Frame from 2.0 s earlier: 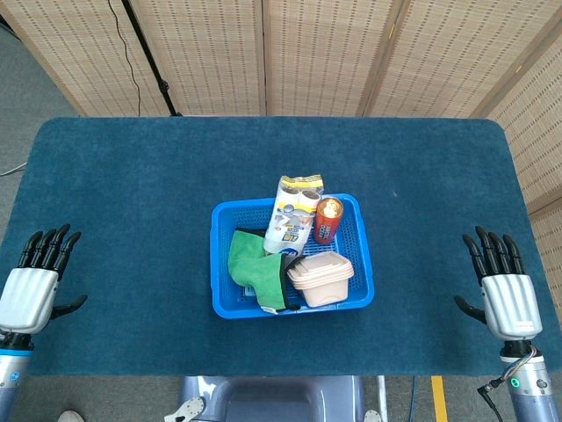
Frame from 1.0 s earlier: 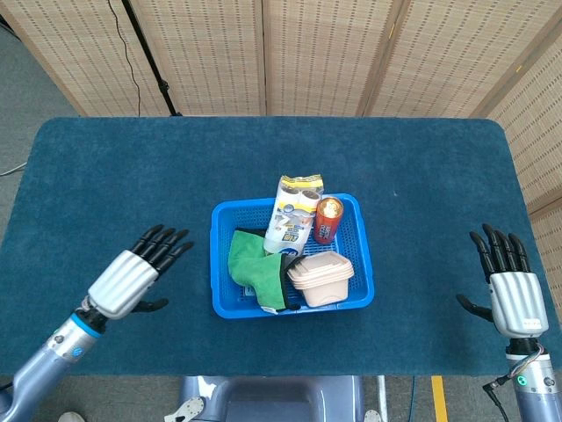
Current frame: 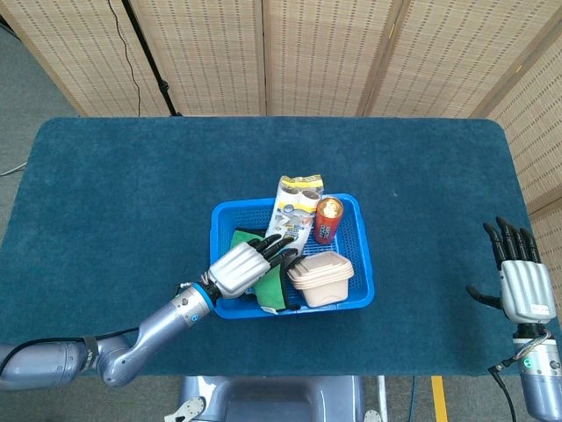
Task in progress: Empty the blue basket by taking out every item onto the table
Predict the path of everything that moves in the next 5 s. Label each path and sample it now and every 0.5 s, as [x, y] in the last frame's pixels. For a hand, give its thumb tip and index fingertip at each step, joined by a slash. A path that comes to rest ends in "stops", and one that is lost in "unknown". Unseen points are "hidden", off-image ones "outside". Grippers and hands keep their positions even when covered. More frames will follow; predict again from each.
green cloth: [261, 270] [261, 261] [221, 216] [136, 169] [152, 189] [160, 197] stops
white and yellow packet: [293, 217] [293, 217] [291, 220] [288, 221] [287, 221] [282, 222] [282, 222] [282, 222] [281, 221] [270, 192] [205, 152]
left robot hand: [258, 297]/[293, 239] [262, 285]/[279, 258] [204, 217]/[217, 195] [132, 161]/[139, 145] [155, 182]/[158, 120] [214, 214]/[234, 145] [253, 221]/[272, 159] [274, 223]/[292, 169] [281, 211]/[292, 186] [266, 183]/[278, 158] [200, 142]/[206, 116]
right robot hand: [467, 287]/[484, 224] [463, 289]/[479, 226] [458, 291]/[472, 228] [451, 295]/[460, 232] [450, 295]/[458, 233] [454, 293]/[464, 230] [462, 289]/[475, 227] [461, 289]/[473, 228] [461, 290]/[472, 228] [459, 291]/[471, 229] [454, 293]/[463, 231]

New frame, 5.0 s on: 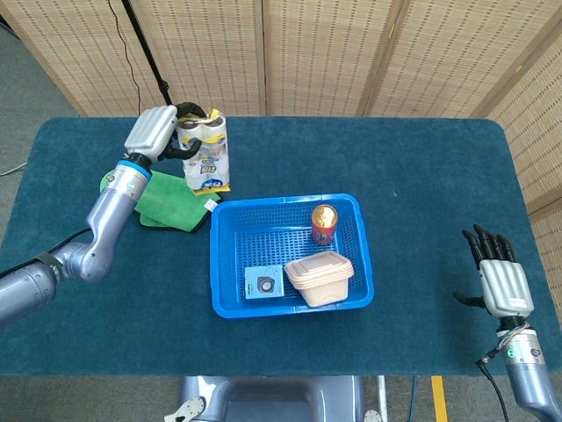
white and yellow packet: [205, 152] [193, 170] [194, 163] stops
stack of beige food containers: [321, 278] [321, 278] [321, 278] [321, 278] [321, 278] [321, 278] [321, 278] [317, 276] [314, 263] [346, 213] [341, 170]
left robot hand: [200, 142]/[206, 116] [180, 159]/[180, 109] [145, 187]/[141, 130] [99, 221]/[92, 162] [93, 240]/[80, 181] [87, 236]/[73, 176] [84, 236]/[70, 175] [82, 236]/[67, 174] [84, 236]/[69, 174] [87, 237]/[74, 176] [88, 236]/[75, 176]
right robot hand: [454, 293]/[463, 231] [453, 293]/[461, 231] [448, 296]/[453, 231] [419, 311]/[403, 248] [385, 316]/[357, 258] [359, 318]/[326, 263] [343, 314]/[312, 258] [331, 305]/[304, 254] [326, 292]/[308, 253] [355, 251]/[341, 207] [347, 204]/[334, 163]

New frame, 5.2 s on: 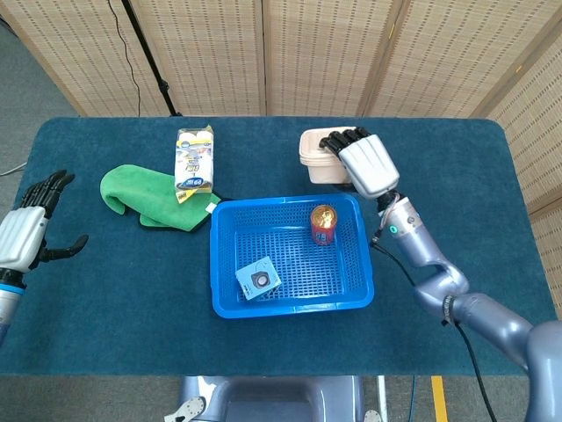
stack of beige food containers: [330, 155] [312, 176] stops
red drink can: [323, 225] [323, 225] [323, 225] [323, 225] [323, 225] [320, 227] [319, 222] [346, 196] [394, 180] [394, 204] [389, 213]
left robot hand: [88, 236]/[75, 175] [87, 236]/[74, 176] [91, 238]/[80, 178] [90, 238]/[78, 178] [89, 237]/[77, 177] [90, 236]/[77, 177] [91, 237]/[80, 177] [95, 238]/[85, 180] [98, 240]/[90, 182] [100, 241]/[92, 183] [104, 244]/[99, 186]
right robot hand: [334, 185]/[320, 145] [318, 198]/[299, 137] [333, 226]/[311, 160] [330, 243]/[311, 188] [326, 243]/[311, 200] [320, 239]/[308, 207] [318, 232]/[308, 205] [346, 208]/[340, 177] [392, 190]/[391, 159] [392, 211]/[389, 177] [395, 225]/[394, 173]

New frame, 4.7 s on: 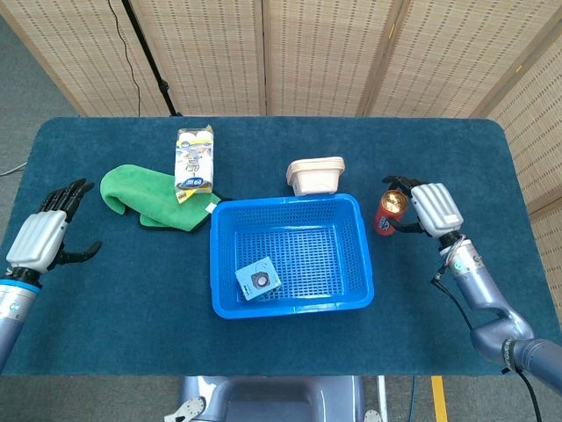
small light blue box: [258, 278] [258, 278] [258, 278] [258, 278] [258, 278] [258, 278] [258, 278] [260, 277] [265, 268] [226, 242] [175, 231]
left robot hand: [101, 242]/[94, 184] [106, 245]/[102, 188] [160, 276]/[182, 212] [214, 287]/[251, 228] [243, 293]/[277, 235] [260, 298]/[288, 241] [264, 301]/[287, 245] [265, 301]/[284, 245] [270, 291]/[286, 240] [232, 266]/[241, 214] [181, 252]/[185, 197]
right robot hand: [388, 219]/[383, 181] [400, 229]/[402, 167] [444, 261]/[451, 196] [462, 279]/[476, 217] [464, 283]/[481, 220] [466, 282]/[482, 219] [466, 281]/[483, 218] [464, 281]/[481, 218] [462, 282]/[479, 219] [458, 284]/[475, 221] [454, 286]/[469, 223]

